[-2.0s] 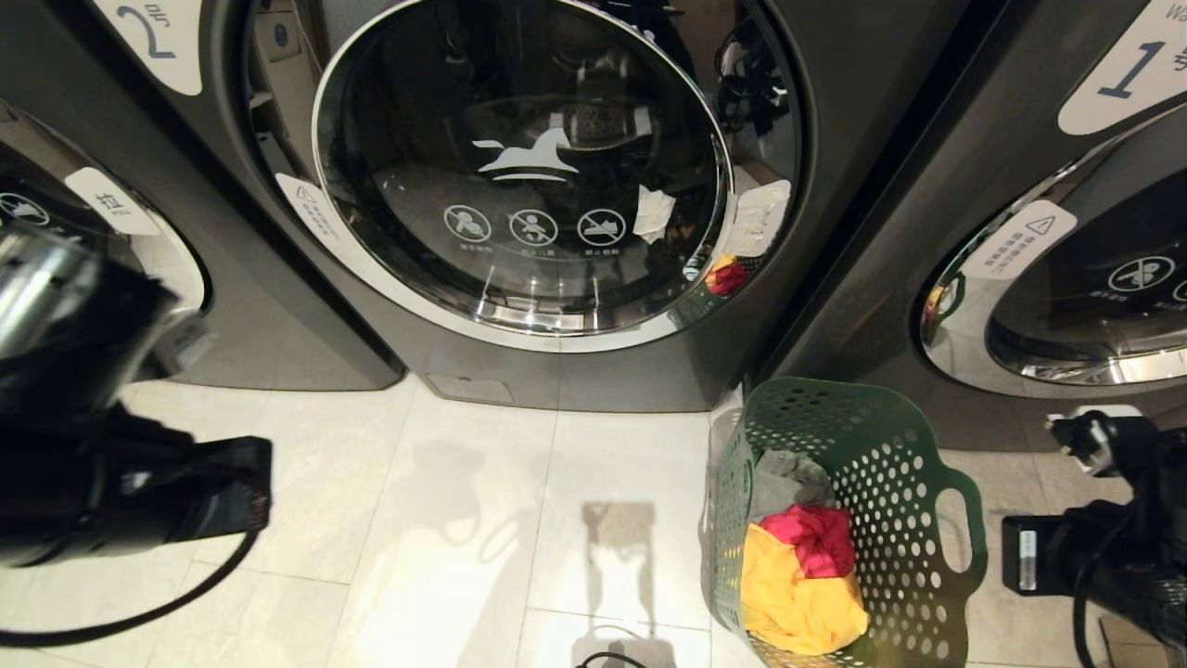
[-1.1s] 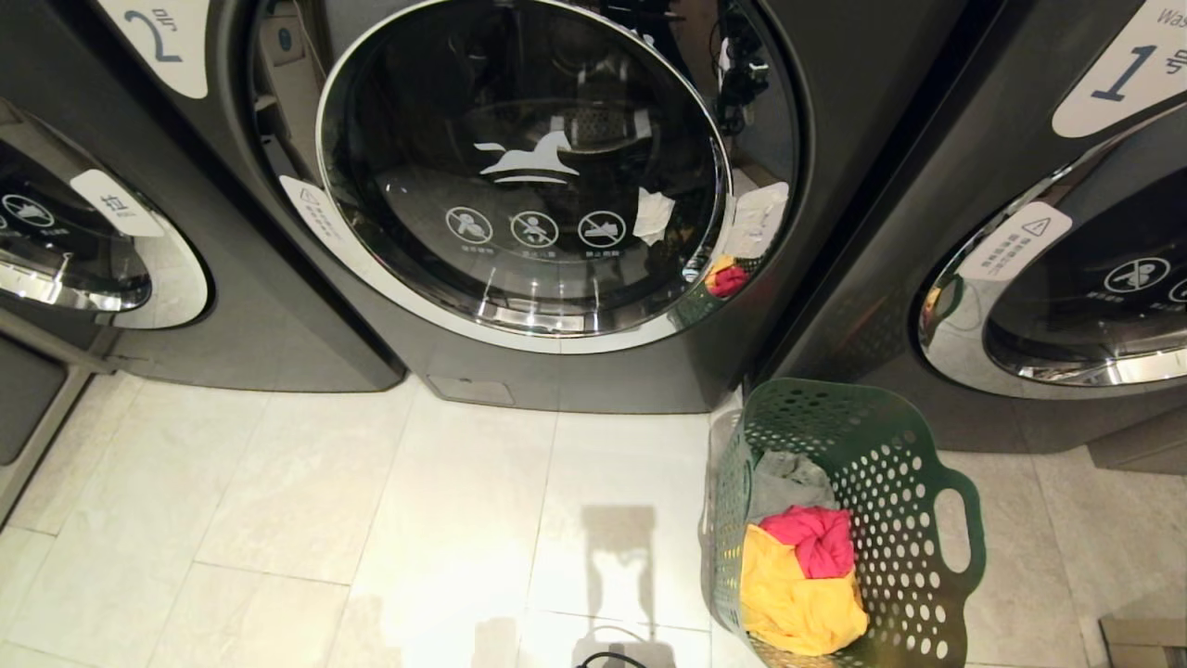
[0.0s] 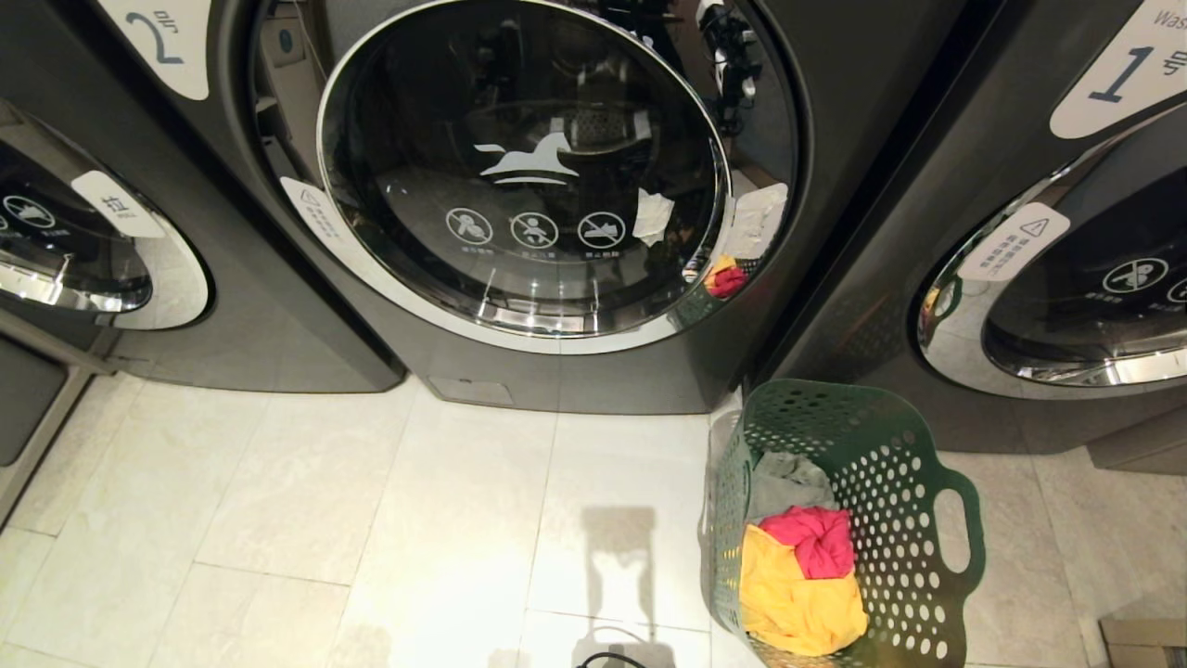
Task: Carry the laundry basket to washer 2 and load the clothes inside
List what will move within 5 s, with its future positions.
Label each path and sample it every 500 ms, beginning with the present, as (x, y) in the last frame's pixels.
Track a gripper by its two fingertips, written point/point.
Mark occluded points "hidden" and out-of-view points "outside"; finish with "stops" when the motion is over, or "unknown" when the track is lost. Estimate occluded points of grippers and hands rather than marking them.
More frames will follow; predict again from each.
round glass washer door: (527, 154) (532, 171) (541, 202) (551, 244) (555, 260) (555, 260) (555, 260) (555, 260) (549, 260) (539, 260) (521, 260)

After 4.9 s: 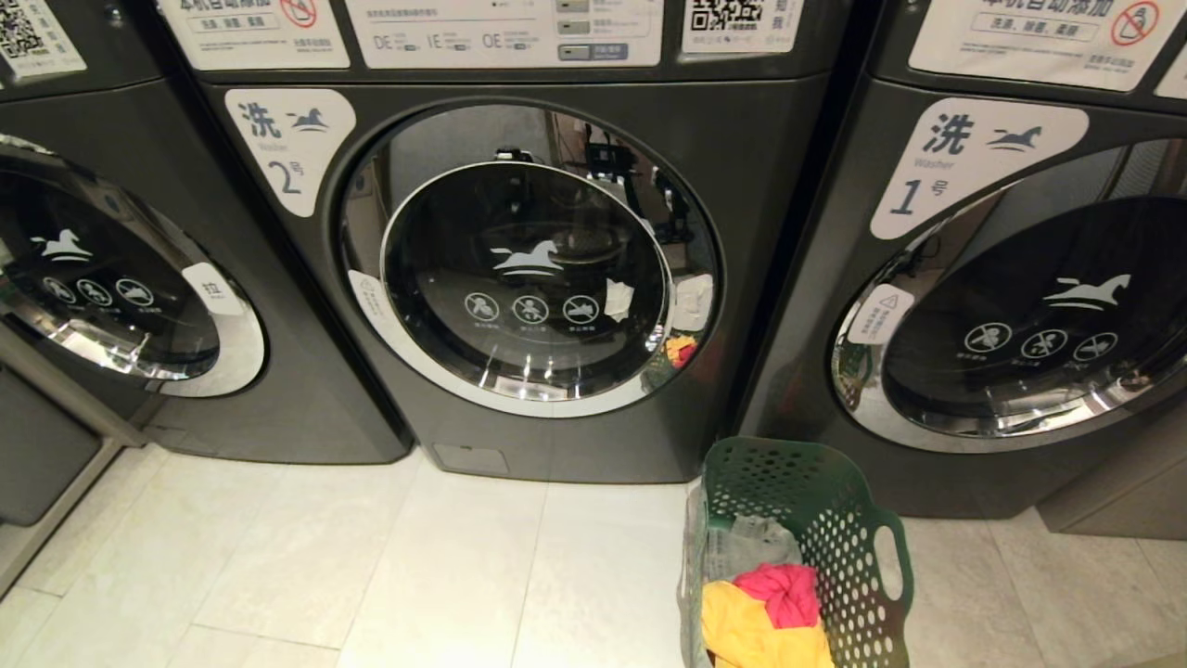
round glass washer door: (530, 260) (461, 260) (400, 262) (355, 265) (312, 276) (269, 286) (249, 291) stops
robot's left gripper: outside outside outside outside outside outside outside outside (12, 463)/(17, 462) (244, 449)/(278, 430) (287, 380)/(333, 366)

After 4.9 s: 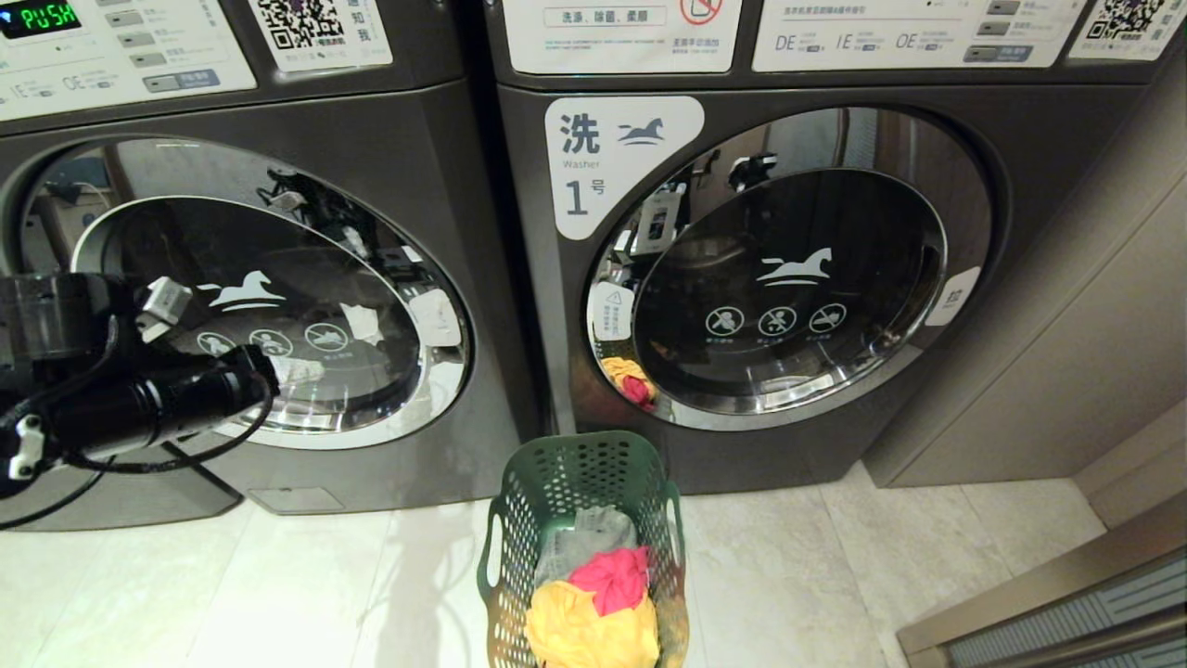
robot's left gripper: (272, 394)/(320, 372) (337, 349)/(375, 354) (369, 333)/(408, 351) (378, 333)/(421, 349) (396, 325)/(442, 341) (405, 317)/(451, 332) (412, 312)/(458, 327) (425, 320)/(463, 336) (437, 312)/(468, 329) (444, 315)/(471, 336) (426, 330)/(449, 356)

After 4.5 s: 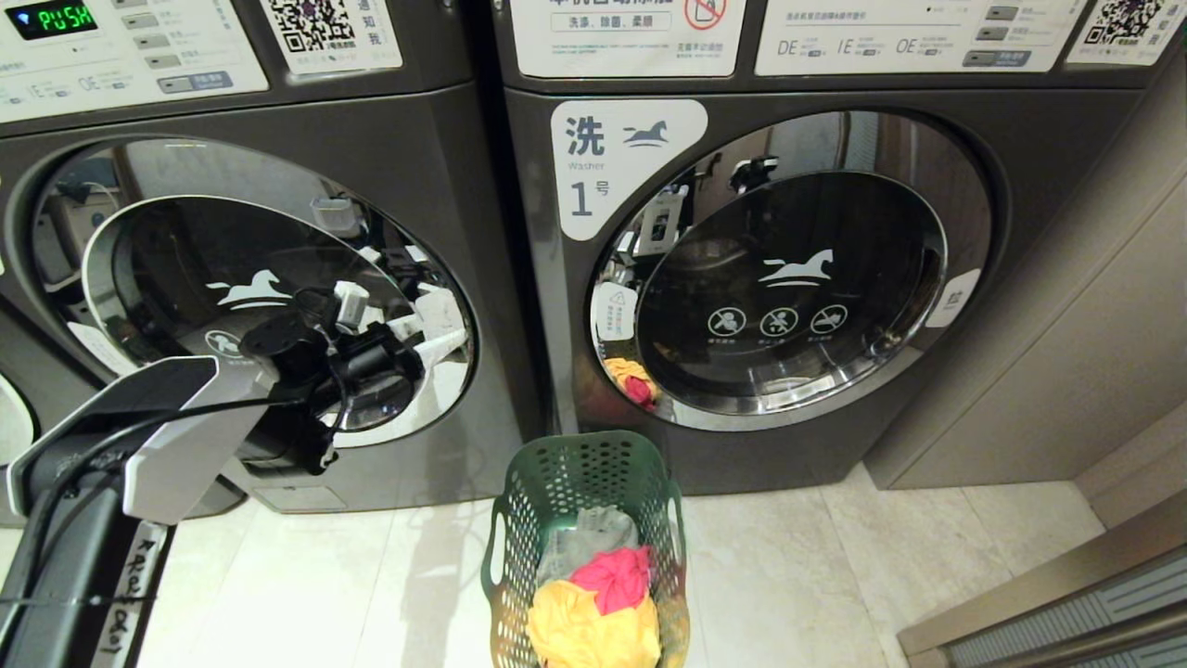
robot's left gripper: (444, 315)/(470, 337) (424, 331)/(448, 358) (415, 327)/(439, 353) (413, 315)/(438, 342) (414, 318)/(439, 347) (415, 325)/(439, 353) (418, 313)/(440, 342) (430, 318)/(447, 353) (445, 315)/(462, 351) (468, 318)/(484, 356) (472, 319)/(484, 360)

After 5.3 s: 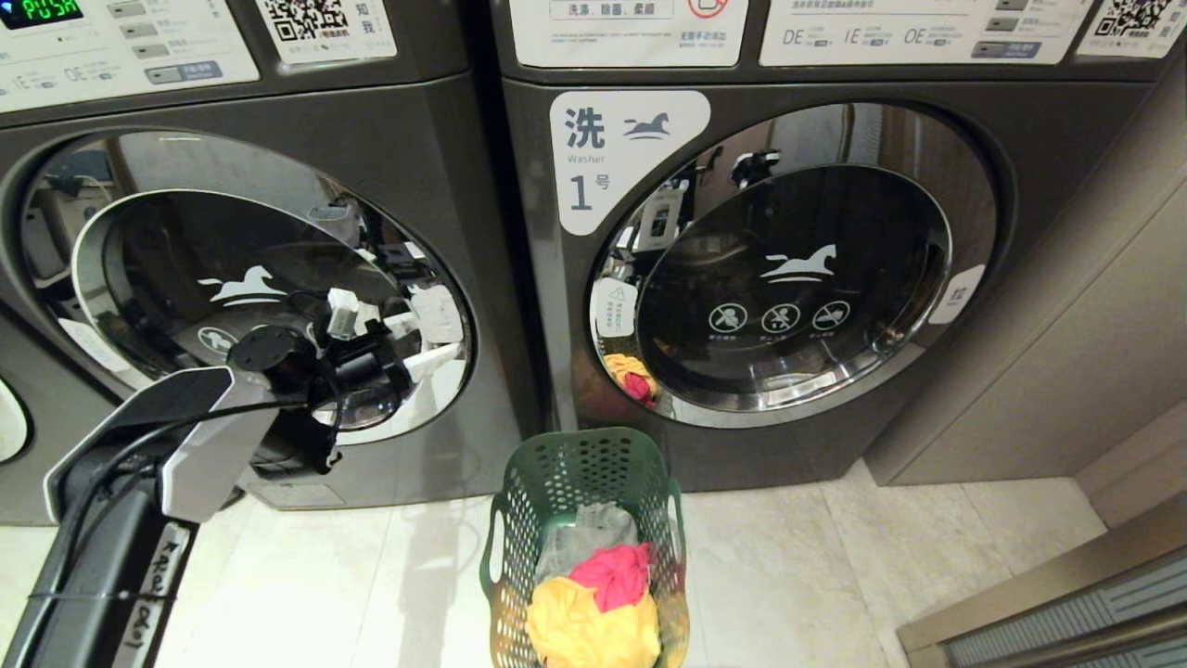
robot's left gripper: (473, 328)/(486, 369) (474, 340)/(484, 382) (429, 340)/(442, 379) (381, 338)/(397, 372) (369, 341)/(385, 374) (348, 364)/(360, 396) (368, 351)/(388, 389) (395, 346)/(423, 377) (401, 334)/(434, 362) stops

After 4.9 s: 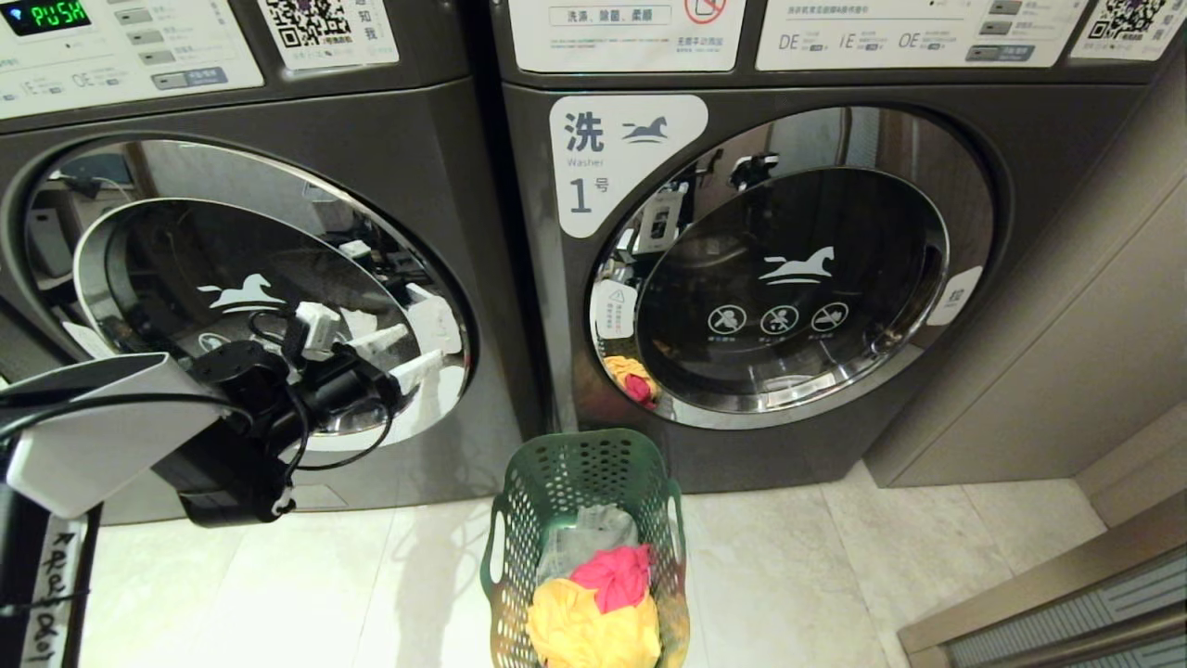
round glass washer door: (247, 293) (247, 293) (247, 293) (243, 296) (240, 298) (234, 305) (208, 343) (143, 436) (96, 482) (53, 515) (46, 518)
robot's left gripper: (398, 331)/(435, 356) (413, 324)/(450, 349) (423, 327)/(458, 352) (421, 326)/(455, 352) (386, 330)/(421, 353) (153, 303)/(206, 313) outside outside outside outside outside

